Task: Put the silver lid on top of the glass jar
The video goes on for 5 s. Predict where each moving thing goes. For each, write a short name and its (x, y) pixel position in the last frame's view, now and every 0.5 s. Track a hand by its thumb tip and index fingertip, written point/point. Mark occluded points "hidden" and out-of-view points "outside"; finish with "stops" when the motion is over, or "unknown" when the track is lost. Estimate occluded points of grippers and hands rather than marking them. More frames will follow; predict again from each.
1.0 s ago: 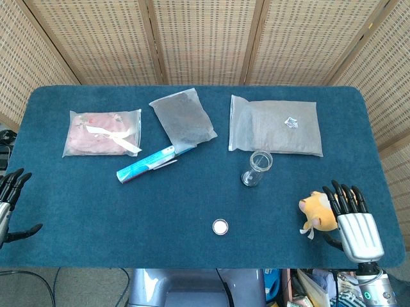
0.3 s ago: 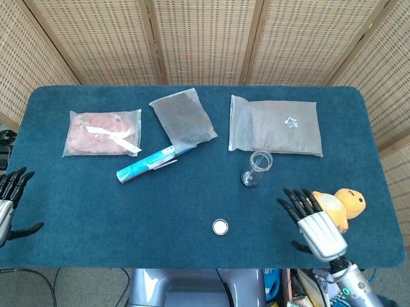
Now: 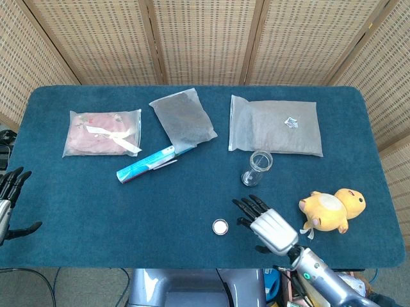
silver lid: (220, 227) (220, 227) (220, 227) (220, 227) (220, 227) (218, 228) (216, 217) (234, 170) (260, 151) (261, 156) (260, 158)
right robot hand: (256, 248)/(238, 222) (227, 232)/(218, 217) (222, 233)/(214, 220) (220, 232)/(213, 221) (219, 231)/(214, 221) (217, 231)/(213, 221) (215, 219)/(212, 210) (233, 171)/(232, 163) (260, 152)/(259, 144) (261, 157)/(260, 150) (260, 159)/(259, 152)

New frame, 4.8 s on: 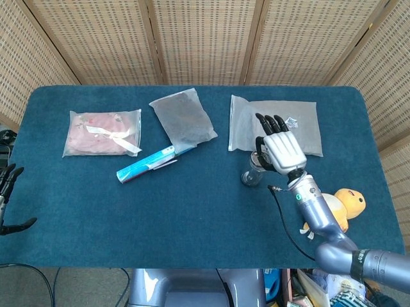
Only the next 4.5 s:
right robot hand: (260, 159)/(259, 152) (259, 159)/(258, 153) (259, 160)/(259, 153) (262, 165)/(253, 130) (264, 168)/(254, 136) (265, 172)/(255, 153) (264, 176)/(254, 159) (263, 177)/(254, 161) (262, 176)/(253, 160) (271, 188)/(263, 144)

